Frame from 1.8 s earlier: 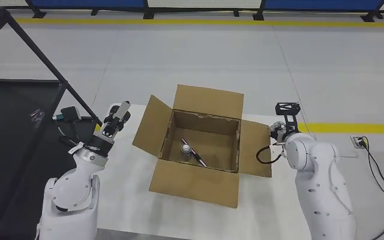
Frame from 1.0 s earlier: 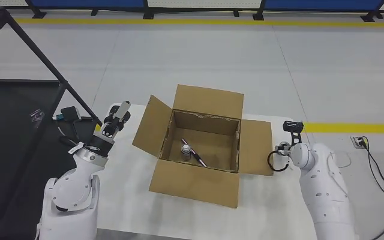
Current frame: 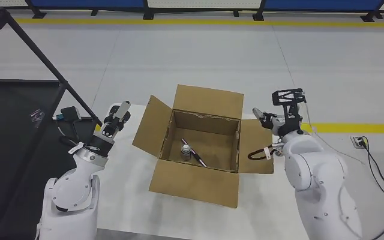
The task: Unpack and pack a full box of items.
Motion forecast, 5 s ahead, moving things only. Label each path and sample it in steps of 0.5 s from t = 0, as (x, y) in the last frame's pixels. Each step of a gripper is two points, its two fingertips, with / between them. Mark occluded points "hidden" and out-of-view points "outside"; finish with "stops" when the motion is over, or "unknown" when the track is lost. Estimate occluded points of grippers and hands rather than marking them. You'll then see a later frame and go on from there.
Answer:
small spray can: (186, 152) (186, 152) (186, 152) (186, 151) (184, 136) (229, 136) (286, 140) (284, 161) stops
robot's left gripper: (122, 110)/(127, 103) (122, 110)/(127, 103) (115, 118)/(118, 97) (118, 119)/(120, 97) (118, 119)/(120, 97) (118, 119)/(120, 97) (118, 119)/(120, 97) (118, 119)/(120, 97) (118, 119)/(120, 97) (117, 121)/(119, 99) (113, 133)/(112, 111)
robot's right gripper: (251, 111)/(293, 106) (185, 151)/(207, 124) (174, 156)/(195, 132) (178, 157)/(193, 141) (177, 137)/(183, 132) (206, 126)/(213, 120) (282, 136)/(293, 135) (281, 158)/(290, 158) (273, 161)/(297, 162) (267, 120)/(310, 116) (185, 134)/(210, 109)

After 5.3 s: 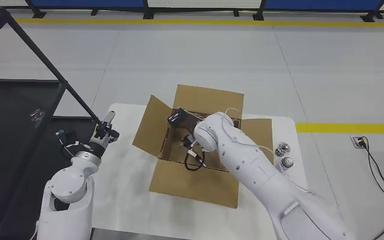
metal rod with black band: (194, 153) (194, 153) (194, 154) hidden (194, 155) (195, 156) (195, 152) (193, 145) (194, 134) (194, 125) (204, 123)
robot's right gripper: (179, 148)/(202, 126) (177, 161)/(200, 141) (176, 168)/(198, 146) (177, 165)/(200, 143) (187, 162)/(203, 151) (190, 162)/(201, 155) (195, 155)/(195, 154) (191, 146)/(192, 145) (192, 135)/(193, 135) (192, 126)/(192, 126) (206, 125)/(207, 124)

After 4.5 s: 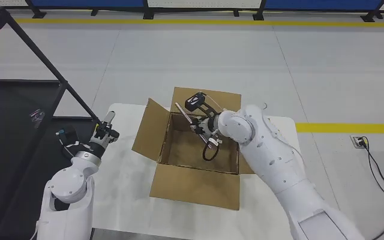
metal rod with black band: (194, 125) (204, 123) (245, 126) (310, 154) (298, 181) (293, 182) (289, 180) stops
robot's right gripper: (192, 126)/(192, 126) (206, 125)/(207, 124) (237, 114)/(238, 114) (307, 153)/(308, 153) (295, 179)/(296, 179) (289, 179)/(293, 181) (285, 174)/(296, 179) (302, 134)/(324, 147) (257, 135)/(277, 141) (241, 138)/(263, 139) (242, 134)/(265, 135)

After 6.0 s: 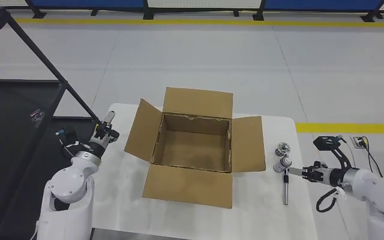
small spray can: (283, 164) (283, 164) (283, 164) (283, 164) (283, 164) (280, 164) (276, 164) stops
robot's right gripper: (288, 170)/(316, 168) (278, 181)/(309, 177) (277, 178)/(296, 178) (279, 173)/(296, 174) (267, 163)/(299, 164) (272, 160)/(289, 161) (274, 158)/(283, 158) (263, 161)/(283, 160) (281, 163)/(315, 165) (281, 169)/(316, 170) (280, 175)/(312, 176)

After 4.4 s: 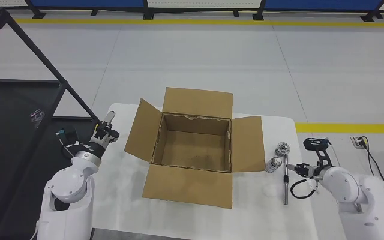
metal rod with black band: (286, 179) (286, 179) (287, 179) (286, 179) (286, 179) (293, 169) (261, 160) (229, 151) (196, 142) (198, 146) (199, 150)
robot's right gripper: (285, 166)/(320, 168) (280, 174)/(312, 176) (280, 178)/(305, 178) (282, 179)/(294, 180) (281, 178)/(289, 178) (291, 167)/(293, 167) (290, 139)/(291, 139) (240, 125)/(242, 125) (194, 142)/(195, 141) (192, 145)/(194, 144) (196, 150)/(197, 149)

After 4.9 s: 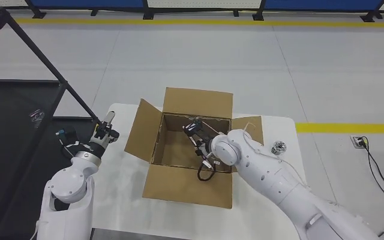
small spray can: hidden (274, 164) hidden hidden hidden (274, 164) (274, 164) (274, 164) (294, 140) (254, 138) (197, 142)
metal rod with black band: (199, 149) (201, 154) (197, 154) (193, 154) (190, 154) stops
robot's right gripper: (196, 148)/(197, 147) (196, 152)/(198, 150) (191, 150)/(199, 143) (187, 137)/(195, 128) (213, 139)/(234, 124) (265, 154)/(302, 148) (269, 171)/(298, 165) (262, 165)/(284, 160) (288, 140)/(296, 140) (236, 112)/(246, 109) (190, 139)/(198, 134)

